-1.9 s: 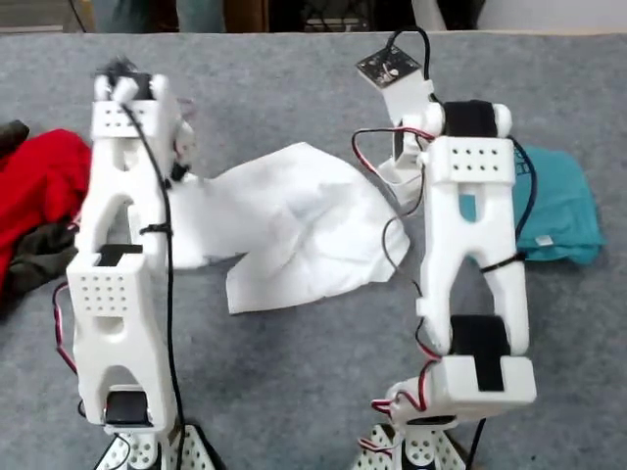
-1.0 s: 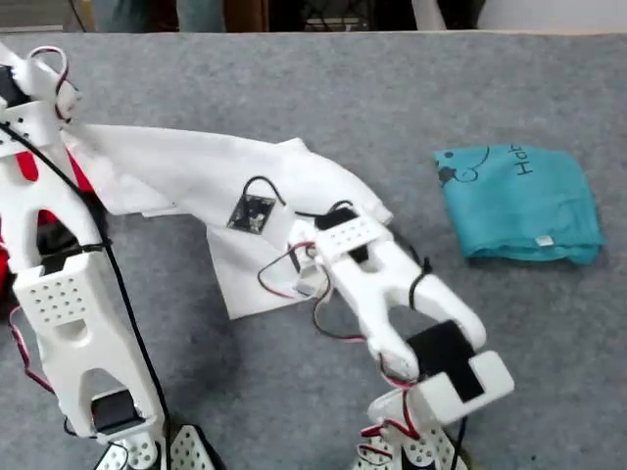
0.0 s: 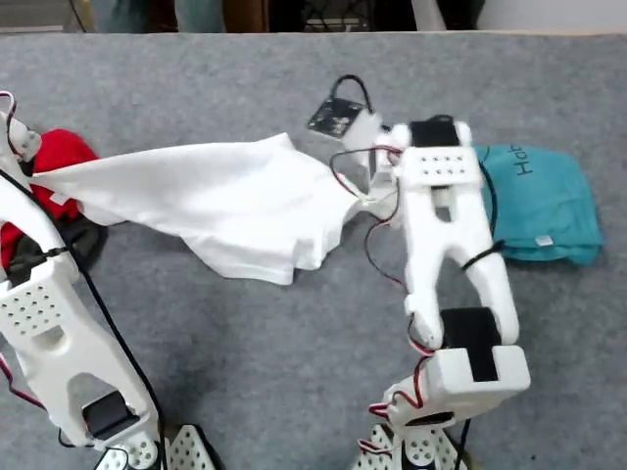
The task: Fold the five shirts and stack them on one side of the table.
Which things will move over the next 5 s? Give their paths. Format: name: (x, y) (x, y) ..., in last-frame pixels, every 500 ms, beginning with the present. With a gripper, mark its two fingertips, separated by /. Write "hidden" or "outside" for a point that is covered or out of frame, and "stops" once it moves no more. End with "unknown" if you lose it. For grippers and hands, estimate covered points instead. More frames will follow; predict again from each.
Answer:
white printed T-shirt: (227, 201) (225, 201) (223, 200) (221, 198) (219, 197) (232, 172) (292, 162) (315, 237) (276, 176) (274, 169) (277, 198)
left gripper: (32, 177)/(27, 180) (32, 178)/(27, 181) (32, 178)/(27, 181) (32, 178)/(27, 181) (32, 178)/(27, 181) (15, 142)/(9, 146) (16, 114)/(5, 113) (12, 188)/(0, 186) (86, 69)/(71, 70) (127, 70)/(118, 70) (139, 166)/(132, 168)
right gripper: (369, 204)/(382, 200) (290, 267)/(309, 256) (271, 274)/(287, 263) (266, 266)/(278, 258) (262, 258)/(269, 254) (335, 144)/(346, 140) (456, 73)/(475, 76) (542, 60)/(568, 78) (390, 22)/(401, 20) (376, 41)/(387, 39) (378, 128)/(387, 126)

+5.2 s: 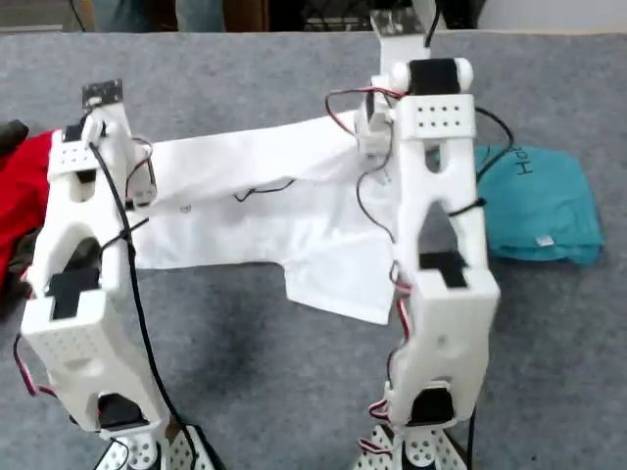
white printed T-shirt: (278, 210) (277, 217) (276, 224) (277, 231) (278, 232) (278, 230) stops
left gripper: (144, 204)/(137, 207) (147, 221)/(139, 224) (150, 238)/(141, 241) (113, 227)/(95, 232) (105, 209)/(84, 213) (132, 198)/(118, 199) (119, 175)/(105, 183) (128, 171)/(112, 179) (146, 172)/(128, 179) (155, 187)/(135, 192) (132, 253)/(111, 254)
right gripper: (378, 163)/(387, 161) (377, 220)/(387, 217) (377, 278)/(386, 274) (379, 258)/(394, 253) (380, 212)/(398, 207) (380, 182)/(394, 179) (382, 171)/(396, 168) (387, 167)/(401, 163) (392, 163)/(406, 160) (391, 171)/(405, 166) (366, 220)/(383, 211)

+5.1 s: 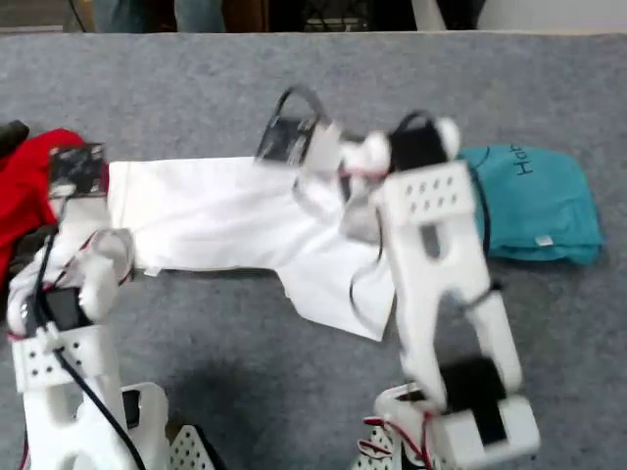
white printed T-shirt: (276, 226) (276, 226) (276, 226) (276, 225) (276, 223) (276, 222) (275, 215) stops
left gripper: (127, 266)/(106, 266) (121, 274)/(102, 276) (124, 202)/(105, 204) (140, 166)/(119, 171) (152, 147)/(129, 154) (147, 138)/(126, 145) (151, 152)/(141, 155) (139, 146)/(127, 150) (107, 106)/(85, 115) (111, 165)/(91, 171) (131, 250)/(114, 253)
right gripper: (361, 230)/(379, 220) (336, 267)/(355, 255) (351, 184)/(369, 174) (368, 161)/(385, 154) (381, 158)/(397, 152) (384, 151)/(400, 145) (378, 157)/(388, 153) (380, 152)/(392, 146) (358, 159)/(377, 149) (333, 243)/(351, 229) (322, 294)/(339, 278)

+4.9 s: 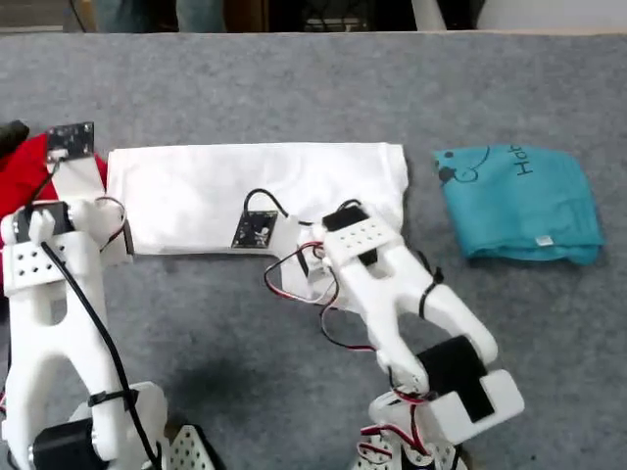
white printed T-shirt: (273, 213) (273, 213) (273, 213) (271, 212) (265, 206) (256, 198) (253, 195) (253, 195) (253, 195) (259, 195) (274, 196)
left gripper: (131, 250)/(114, 253) (132, 254)/(115, 257) (133, 255)/(115, 258) (132, 255)/(115, 258) (132, 255)/(115, 258) (132, 255)/(115, 258) (128, 249)/(109, 252) (121, 232)/(97, 237) (104, 211)/(80, 219) (91, 198)/(67, 210) (109, 198)/(84, 208)
right gripper: (321, 290)/(338, 274) (324, 309)/(341, 293) (321, 302)/(331, 293) (319, 287)/(327, 281) (316, 246)/(324, 241) (310, 188)/(318, 183) (308, 169)/(321, 163) (326, 162)/(345, 155) (350, 176)/(370, 173) (377, 187)/(396, 186) (395, 195)/(410, 194)

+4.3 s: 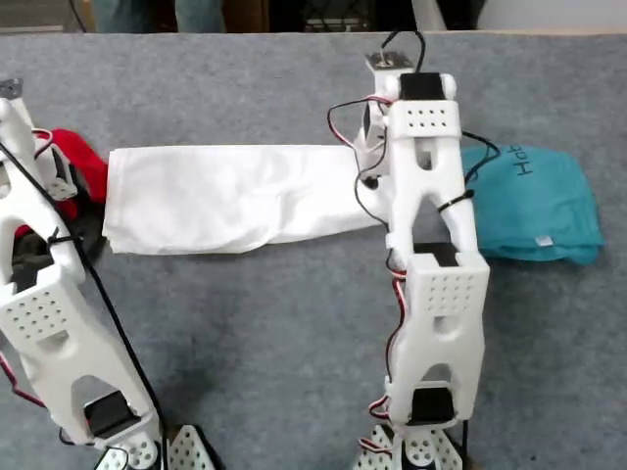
white printed T-shirt: (253, 195) (268, 196) (284, 197) (286, 196) (287, 196) (283, 196) (277, 196) (306, 192) (328, 185) (335, 186) (336, 190)
left gripper: (83, 199)/(61, 211) (102, 198)/(77, 208) (120, 197)/(94, 206) (173, 194)/(143, 201) (178, 204)/(162, 207) (179, 199)/(169, 201) (178, 186)/(169, 188) (302, 175)/(294, 175) (386, 184)/(378, 184) (386, 178)/(369, 176) (298, 132)/(275, 132)
right gripper: (370, 184)/(390, 183) (388, 192)/(404, 191) (406, 200)/(419, 199) (409, 193)/(425, 193) (431, 143)/(450, 141) (482, 120)/(501, 119) (553, 115)/(571, 118) (595, 122)/(612, 125) (602, 124)/(618, 127) (570, 128)/(588, 130) (439, 156)/(460, 154)

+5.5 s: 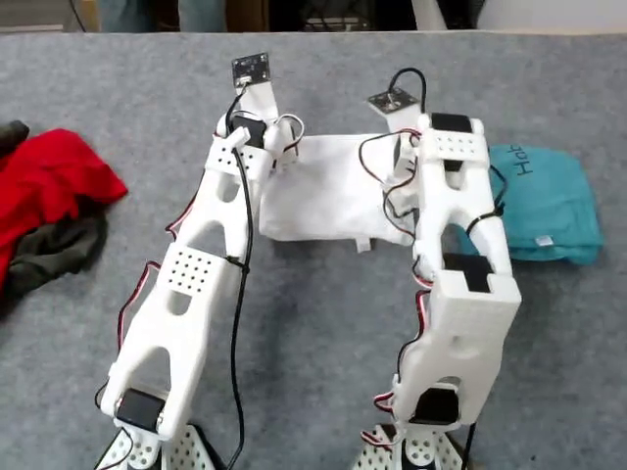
white printed T-shirt: (336, 190) (336, 190) (336, 190) (335, 191) (336, 191) (340, 183) (415, 169) (496, 185) (522, 211) stops
left gripper: (291, 162)/(269, 162) (271, 141)/(248, 142) (218, 171)/(194, 169) (156, 268)/(135, 267) (129, 306)/(110, 306) (127, 306)/(109, 306) (125, 303)/(106, 304) (121, 295)/(101, 297) (57, 264)/(39, 274) outside (22, 227)/(4, 238)
right gripper: (407, 214)/(425, 209) (416, 192)/(437, 187) (409, 223)/(434, 220) (364, 225)/(395, 225) (352, 219)/(377, 222) (357, 190)/(374, 195) (433, 164)/(448, 169) (525, 179)/(538, 184) (559, 196)/(572, 202) (528, 180)/(556, 189) (531, 147)/(556, 156)

